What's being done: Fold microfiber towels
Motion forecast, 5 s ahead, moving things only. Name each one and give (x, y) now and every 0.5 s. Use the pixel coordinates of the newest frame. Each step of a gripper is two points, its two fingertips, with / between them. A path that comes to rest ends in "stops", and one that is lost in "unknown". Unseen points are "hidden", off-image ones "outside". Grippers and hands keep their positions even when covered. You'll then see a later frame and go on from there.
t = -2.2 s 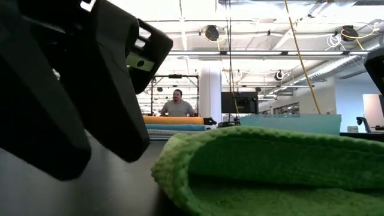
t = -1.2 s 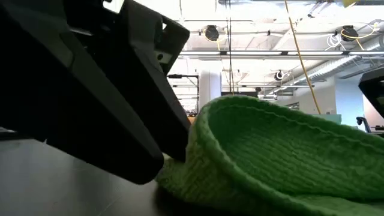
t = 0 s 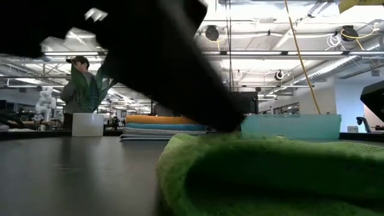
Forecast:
green microfiber towel: (273, 176) (274, 175) (276, 174) (268, 89) (269, 103) (263, 133) (259, 139) stops
left gripper: (231, 130)/(242, 123) (199, 165)/(211, 155) (166, 199)/(180, 188) (183, 33)/(194, 26) (193, 48)/(198, 45) (184, 103)/(188, 100) (183, 87)/(189, 81) (194, 109)/(200, 103) (194, 126)/(201, 122) (193, 112)/(199, 108) (192, 98)/(196, 94)
right gripper: outside outside outside outside (328, 56)/(324, 51) (289, 113)/(285, 108) (287, 130)/(283, 125) (284, 118)/(278, 110) (285, 126)/(280, 122) (287, 130)/(283, 127) (290, 134)/(286, 131)

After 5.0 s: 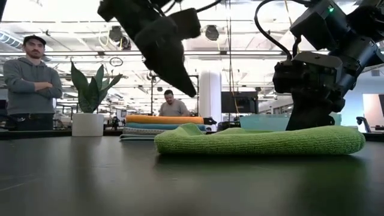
green microfiber towel: (260, 141) (260, 141) (260, 141) (256, 141) stops
left gripper: (192, 98)/(196, 94) (191, 115)/(195, 112) (190, 128)/(194, 125) (189, 123)/(193, 121) (188, 119)/(192, 117) (191, 104)/(195, 101) (192, 96)/(196, 93) (182, 122)/(188, 118) (171, 137)/(177, 133) (163, 71)/(169, 67) (150, 125)/(171, 114)
right gripper: (290, 134)/(286, 131) (290, 134)/(286, 131) (290, 134)/(286, 131) (288, 132)/(284, 129) (286, 131)/(281, 127) (289, 116)/(284, 113) (299, 109)/(294, 105) (335, 128)/(328, 124) (351, 127)/(343, 123) (375, 39)/(366, 36) (363, 110)/(333, 107)

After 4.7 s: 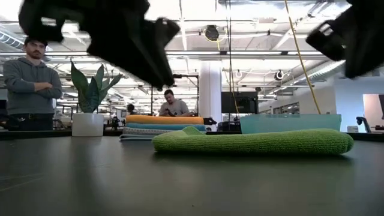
green microfiber towel: (253, 142) (253, 142) (252, 143) (251, 144) (251, 131) (228, 95) (187, 82) (169, 92) (168, 102) (168, 108) (167, 111)
left gripper: (160, 89)/(172, 85) (143, 148)/(170, 134) (149, 152)/(169, 139) (157, 153)/(169, 142) (161, 133)/(166, 123) (158, 64)/(163, 59) (149, 59)/(153, 56) (144, 76)/(147, 73) (144, 88)/(147, 85) (138, 102)/(141, 99) (134, 99)/(136, 96)
right gripper: (355, 77)/(347, 76) (369, 132)/(325, 128) (360, 148)/(324, 139) (346, 156)/(324, 144) (339, 130)/(329, 120) (296, 62)/(291, 55) (221, 53)/(218, 49) (194, 74)/(191, 71) (193, 93)/(191, 90) (198, 109)/(195, 105) (201, 104)/(198, 101)

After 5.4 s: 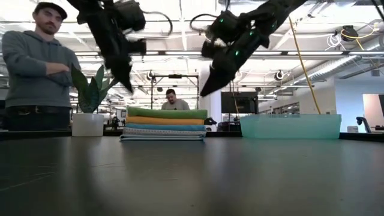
left gripper: (132, 94)/(133, 90) (140, 100)/(143, 96) (130, 115)/(133, 111) (129, 115)/(133, 111) (128, 115)/(134, 112) (125, 118)/(134, 112) (122, 122)/(135, 111) (119, 126)/(136, 111) (117, 133)/(135, 113) (118, 137)/(133, 116) (124, 135)/(133, 116)
right gripper: (202, 97)/(200, 94) (201, 104)/(198, 100) (202, 115)/(199, 112) (202, 116)/(198, 113) (202, 118)/(197, 113) (204, 120)/(196, 113) (207, 123)/(195, 111) (210, 125)/(195, 110) (209, 132)/(194, 112) (205, 137)/(191, 114) (203, 136)/(184, 113)

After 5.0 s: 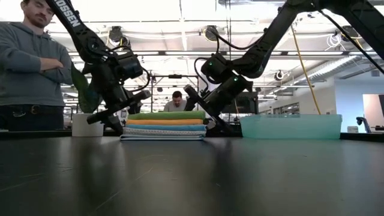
green microfiber towel: (166, 116) (166, 116) (167, 116) (175, 103) (189, 85) (222, 68) (260, 71) (270, 84) (277, 95) (282, 101) (287, 106)
orange microfiber towel: (165, 122) (165, 122) (166, 122) (175, 113) (190, 99) (224, 80) (262, 81) (274, 94) (281, 105) (283, 110) (286, 116)
blue microfiber towel: (166, 127) (166, 127) (167, 127) (176, 119) (191, 106) (225, 85) (265, 86) (277, 99) (285, 111) (287, 115) (289, 120)
gray microfiber towel: (164, 132) (164, 132) (165, 132) (175, 125) (190, 112) (224, 91) (264, 92) (276, 105) (284, 116) (286, 120) (288, 125)
pale blue microfiber towel: (162, 138) (162, 138) (163, 138) (173, 130) (189, 118) (222, 97) (263, 98) (276, 111) (284, 122) (285, 126) (287, 130)
left gripper: (124, 135)/(133, 116) (128, 133)/(134, 118) (131, 130)/(135, 119) (143, 115)/(145, 106) (160, 96)/(162, 87) (195, 75)/(195, 68) (236, 76)/(236, 70) (247, 89)/(248, 82) (253, 98)/(255, 92) (254, 99)/(257, 91) (255, 99)/(259, 90)
right gripper: (203, 136)/(184, 113) (203, 136)/(187, 114) (204, 131)/(192, 116) (209, 114)/(198, 101) (219, 93)/(209, 82) (246, 74)/(235, 65) (278, 75)/(267, 69) (290, 88)/(279, 83) (297, 100)/(286, 96) (300, 103)/(287, 101) (303, 106)/(289, 106)

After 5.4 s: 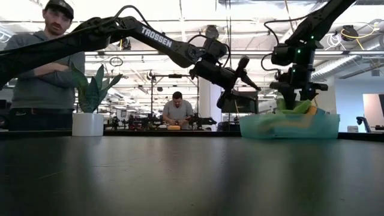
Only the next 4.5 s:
green microfiber towel: (291, 110) (292, 112) (293, 113) (294, 113) (294, 113) (294, 113) (294, 115) stops
right gripper: (306, 109)/(290, 110) (305, 111)/(294, 111) (305, 113)/(298, 113) (292, 110)/(289, 109) (281, 112)/(278, 111) (283, 111)/(281, 109) (292, 116)/(289, 115) (298, 122)/(295, 121) (303, 113)/(300, 112) (316, 119)/(311, 118)

